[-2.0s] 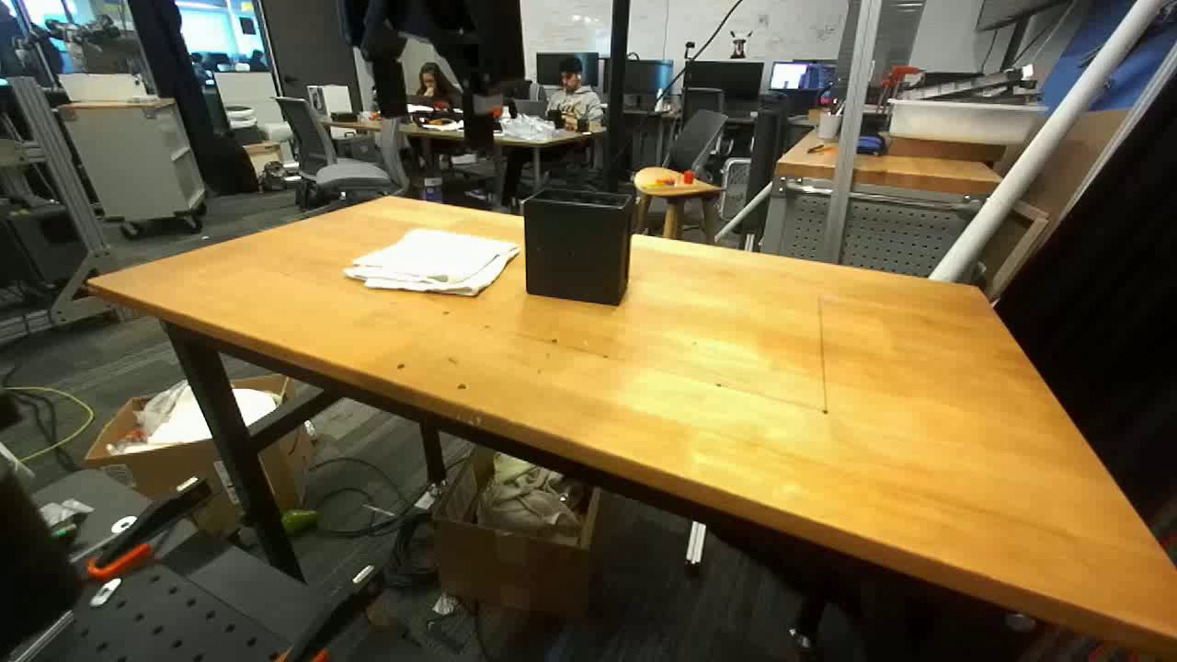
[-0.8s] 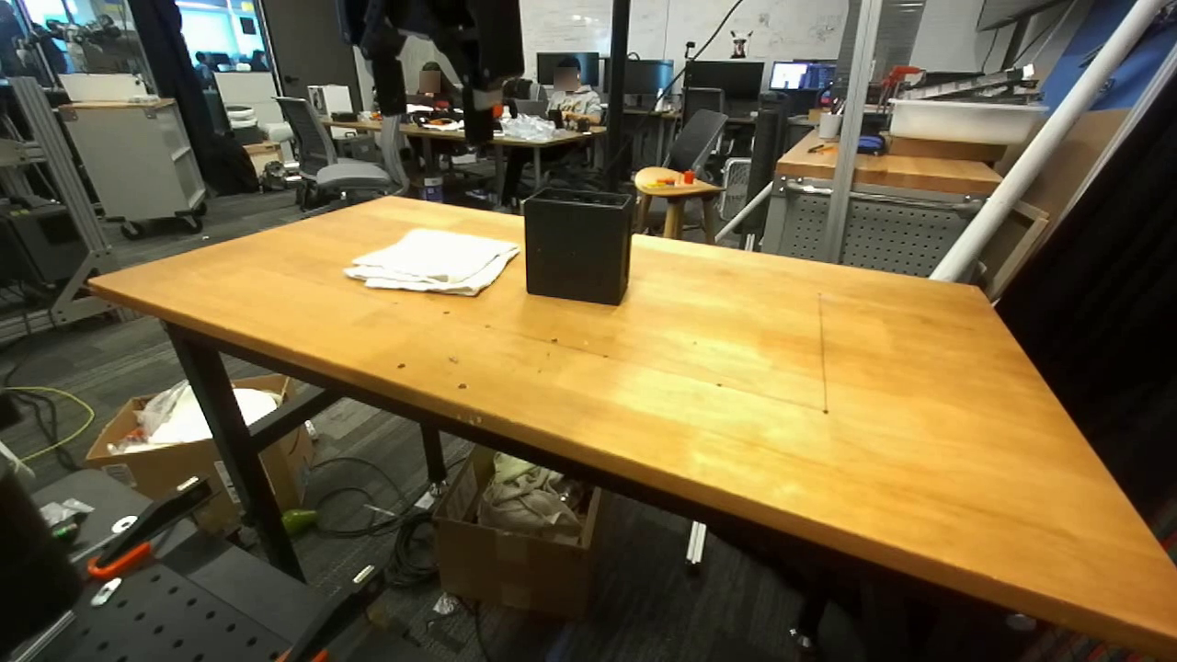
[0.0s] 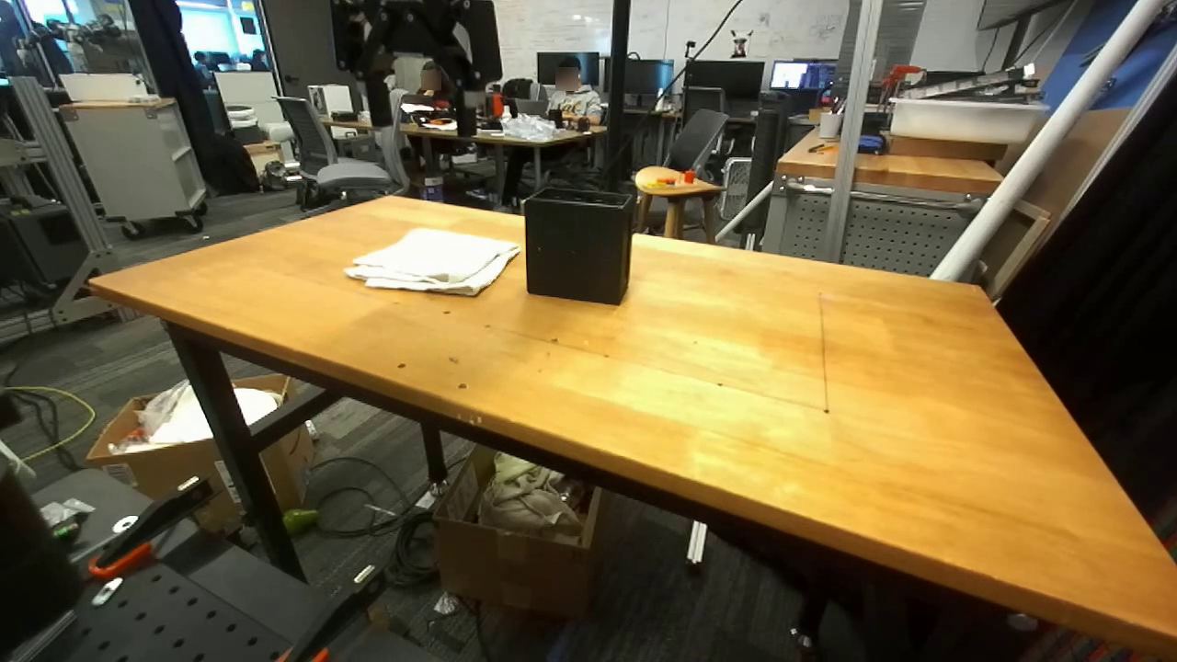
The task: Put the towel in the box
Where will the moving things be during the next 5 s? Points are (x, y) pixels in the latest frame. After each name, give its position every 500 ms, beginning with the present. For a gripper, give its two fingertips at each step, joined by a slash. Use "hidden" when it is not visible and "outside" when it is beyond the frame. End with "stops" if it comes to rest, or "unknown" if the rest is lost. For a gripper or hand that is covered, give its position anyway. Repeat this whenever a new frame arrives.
white towel: (434, 261) (434, 261) (434, 261) (434, 261) (434, 261) (434, 261) (434, 261) (435, 262) (437, 263) (443, 261) (465, 243)
gripper: (467, 137)/(388, 129) (475, 119)/(400, 124) (493, 94)/(423, 103) (493, 94)/(429, 101) (489, 124)/(430, 127) (486, 171)/(430, 171) (462, 217)/(408, 216) (475, 256)/(423, 255) (473, 264)/(440, 263) (464, 262)/(456, 262) (479, 228)/(470, 228)

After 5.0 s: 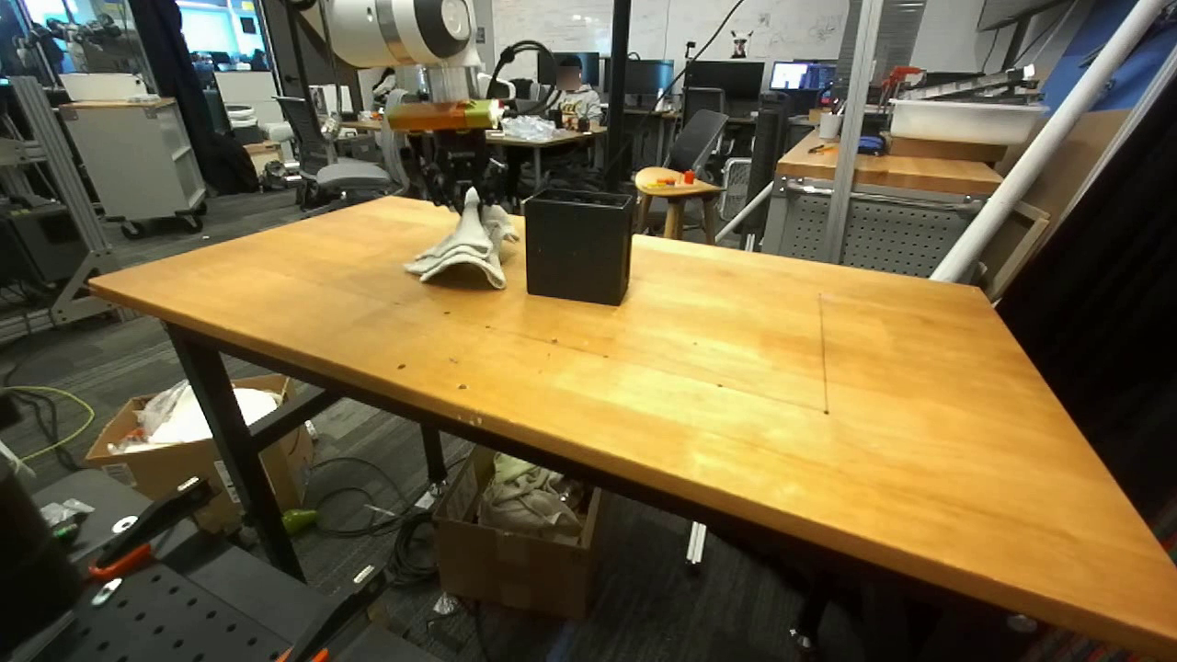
white towel: (465, 243) (495, 181) (528, 122) (573, 99) (584, 114) (589, 139) (590, 167) (584, 192) (579, 196) (573, 200) (568, 204)
gripper: (479, 228)/(470, 228) (502, 161)/(493, 162) (533, 88)/(523, 89) (587, 66)/(575, 68) (591, 84)/(579, 85) (598, 110)/(586, 111) (602, 145)/(591, 145) (598, 181)/(588, 180) (579, 201)/(569, 199) (578, 209)/(568, 207) (578, 217)/(568, 214)

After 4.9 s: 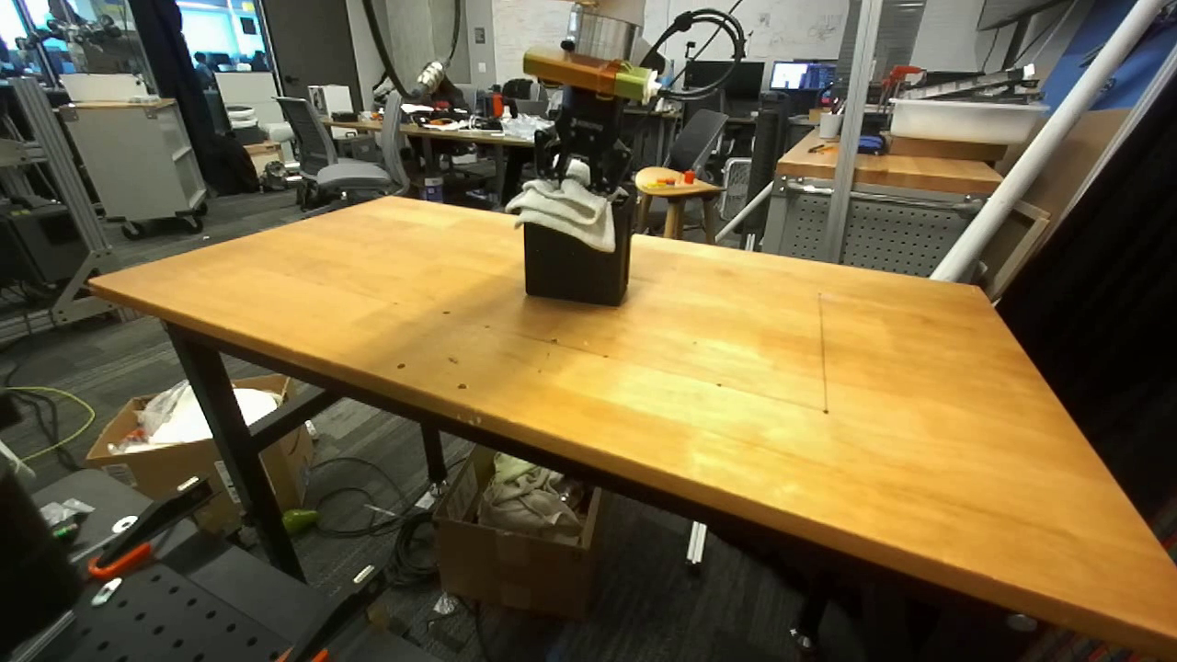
gripper: (578, 216)/(568, 213) (579, 224)/(569, 220) (578, 230)/(568, 226) (591, 225)/(561, 215) (609, 195)/(548, 180) (608, 155)/(559, 152) (584, 146)/(572, 145) (570, 175)/(570, 175) (577, 200)/(577, 200) (584, 238)/(583, 238) (597, 243)/(596, 243)

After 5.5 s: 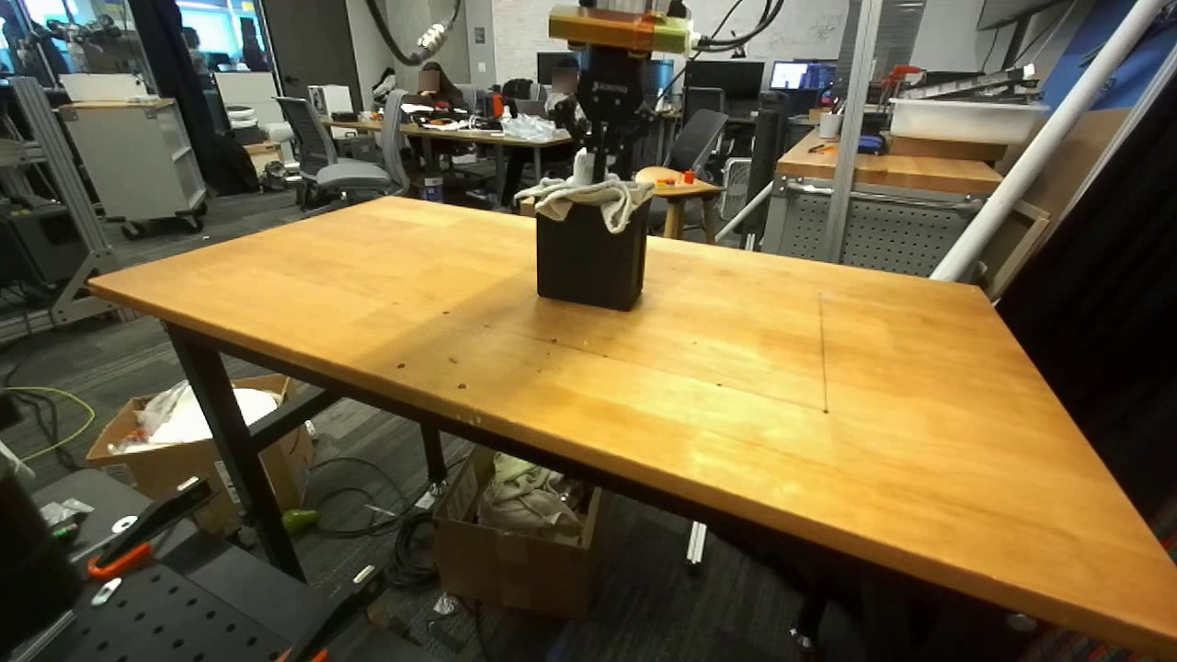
gripper: (600, 186)/(599, 186) (603, 140)/(602, 140) (602, 126)/(570, 128) (623, 123)/(561, 126) (630, 135)/(568, 138) (619, 154)/(583, 155) (605, 160)/(603, 160) (602, 179)/(600, 179) (586, 198)/(584, 198) (600, 212)/(598, 211) (598, 252)/(597, 252)

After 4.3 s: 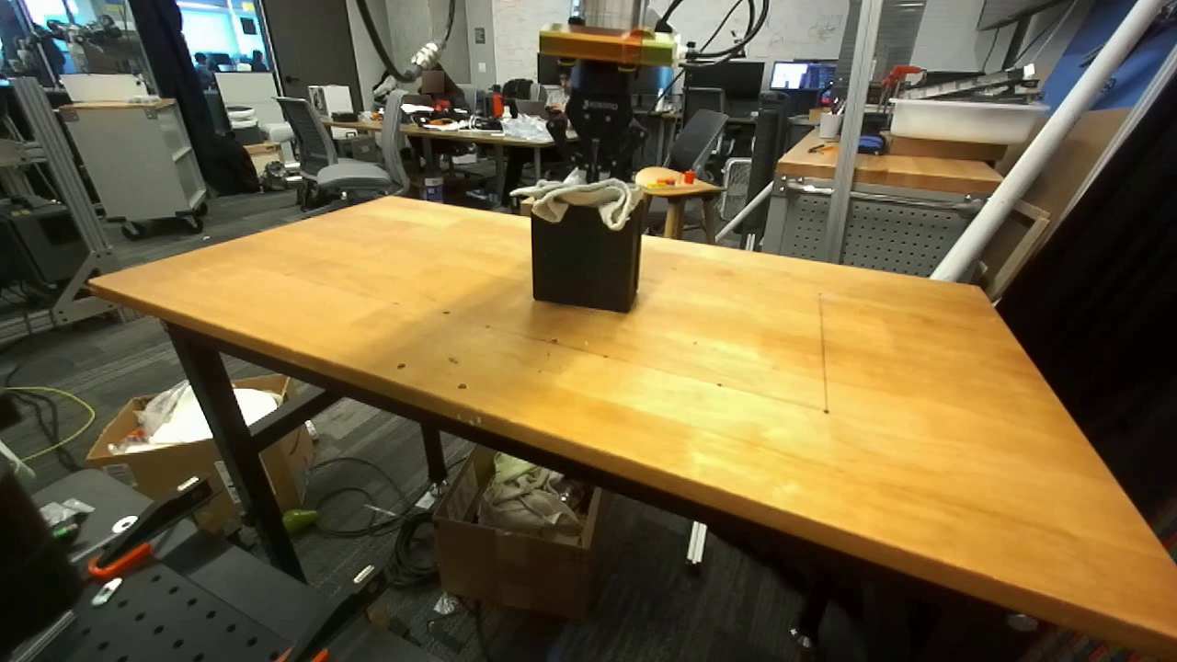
white towel: (583, 204) (586, 212) (587, 223) (583, 225) stops
gripper: (593, 203)/(592, 202) (602, 231)/(600, 231) (594, 261)/(593, 260) (590, 242)/(587, 241) (595, 186)/(553, 180) (580, 175)/(531, 171) (567, 188)/(560, 187) (573, 187)/(573, 187) (579, 191)/(578, 191) (587, 204)/(586, 204) (592, 229)/(591, 229)

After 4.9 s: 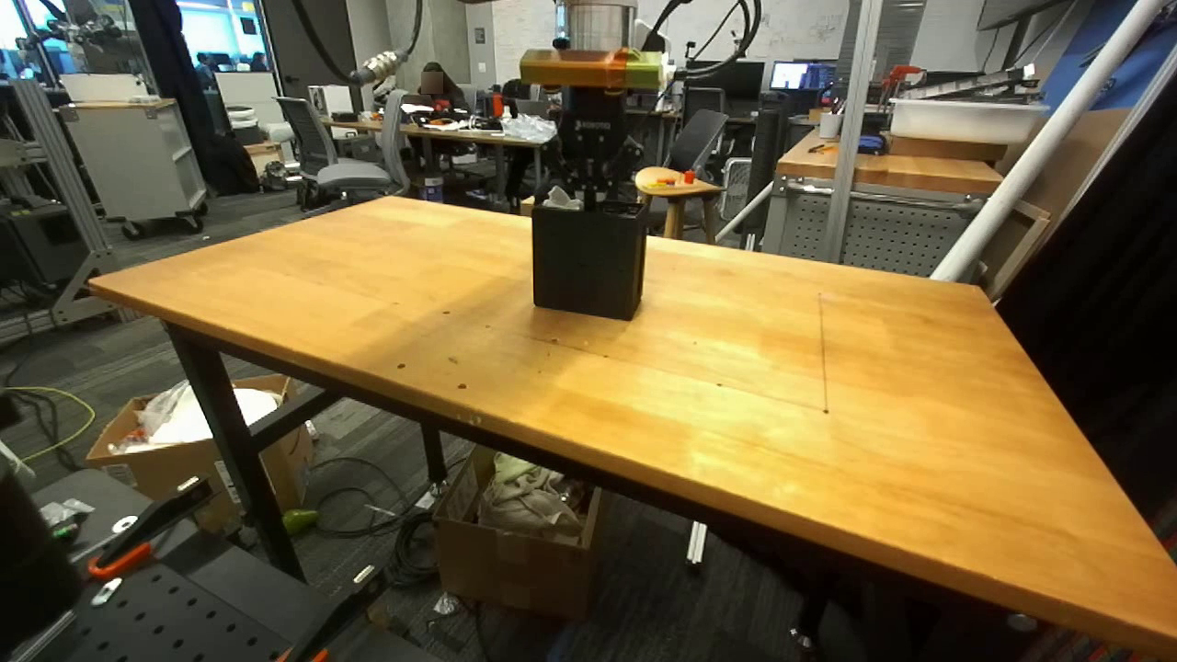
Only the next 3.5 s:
gripper: (591, 222)/(591, 222) (594, 244)/(593, 244) (598, 266)/(597, 266) (598, 267)/(597, 267) (603, 244)/(602, 244) (600, 185)/(599, 185) (597, 141)/(596, 141) (588, 134)/(579, 134)

